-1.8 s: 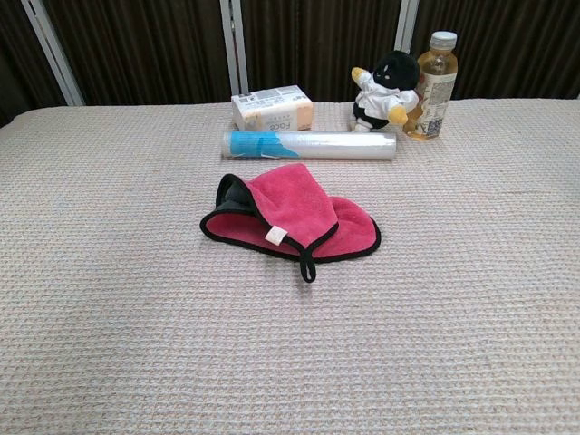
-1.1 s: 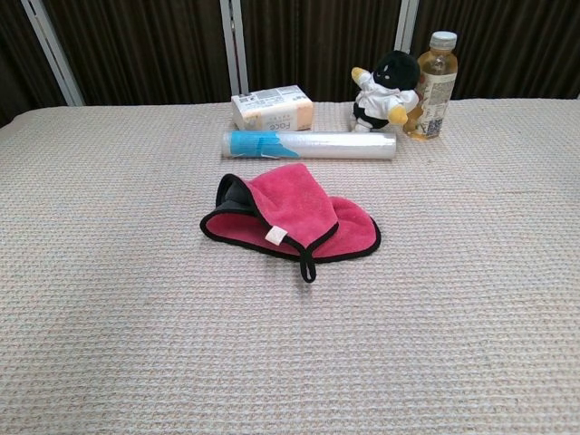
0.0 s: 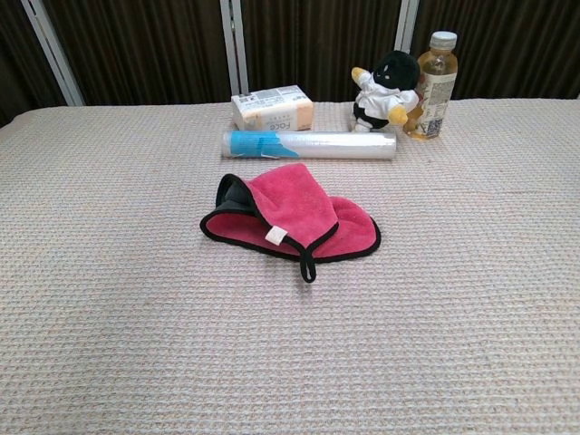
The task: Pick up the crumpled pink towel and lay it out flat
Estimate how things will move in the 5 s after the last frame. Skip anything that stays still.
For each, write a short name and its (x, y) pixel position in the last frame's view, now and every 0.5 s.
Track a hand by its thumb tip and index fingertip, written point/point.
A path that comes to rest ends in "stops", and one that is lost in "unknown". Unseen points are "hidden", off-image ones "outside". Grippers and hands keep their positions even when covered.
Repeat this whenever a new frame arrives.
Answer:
pink towel with black trim: (291, 217) (291, 217) (291, 217) (291, 217) (291, 216) (291, 216) (291, 215) (326, 170) (401, 103) (435, 107) (435, 104)
left robot hand: outside (186, 192)/(218, 139) (258, 249)/(295, 197) (299, 258)/(327, 210) (298, 238)/(322, 203) (296, 229)/(309, 206) (300, 209)/(310, 194) (365, 111)/(376, 97) outside outside outside
right robot hand: outside outside outside outside outside outside outside outside outside (573, 212)/(552, 175) (528, 201)/(515, 167)

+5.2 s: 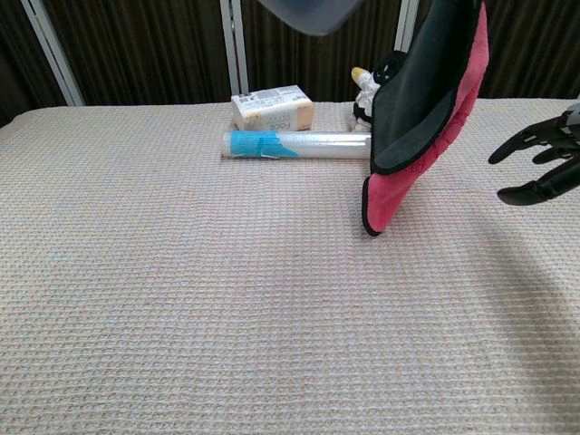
pink towel with black trim: (426, 101) (403, 74) (416, 80) (428, 80) (425, 80) (429, 81) (435, 82) (437, 83) (435, 83) (413, 73) (388, 64)
right robot hand: (498, 194)/(490, 161) (502, 188)/(494, 156) (463, 172)/(467, 147) (462, 177)/(469, 158) (452, 182)/(461, 168) (442, 187)/(460, 168) (447, 182)/(465, 167) (469, 173)/(481, 164) (479, 160)/(492, 151) (488, 88)/(500, 77) (494, 26)/(502, 14)

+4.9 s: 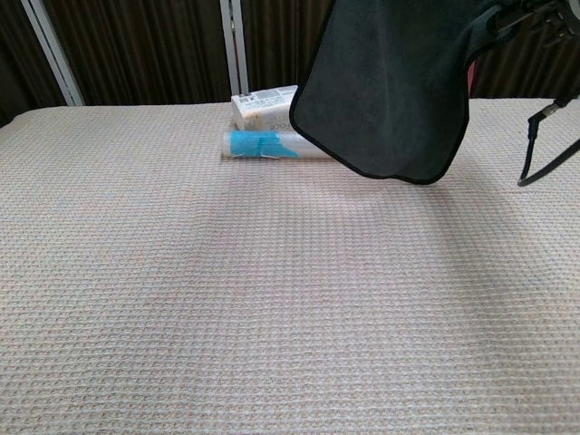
pink towel with black trim: (391, 63) (376, 68) (373, 111) (373, 142) (376, 175) (380, 214) (381, 249) (377, 273) (374, 289) (375, 324) (386, 337)
left robot hand: outside outside (266, 31)/(274, 14) (245, 78)/(252, 61) (223, 123)/(233, 104) (199, 174)/(224, 151) (194, 230)/(225, 202) (212, 281)/(241, 250) (225, 326)/(252, 294) (207, 372)/(252, 310) (159, 287)/(205, 222)
right robot hand: (490, 25)/(499, 15) (507, 26)/(512, 9) (509, 85)/(513, 59) (518, 133)/(513, 104) (537, 177)/(524, 142) (560, 222)/(538, 178) (561, 272)/(536, 219) (563, 310)/(534, 251) (570, 338)/(541, 275) (575, 356)/(532, 269) (578, 294)/(563, 221)

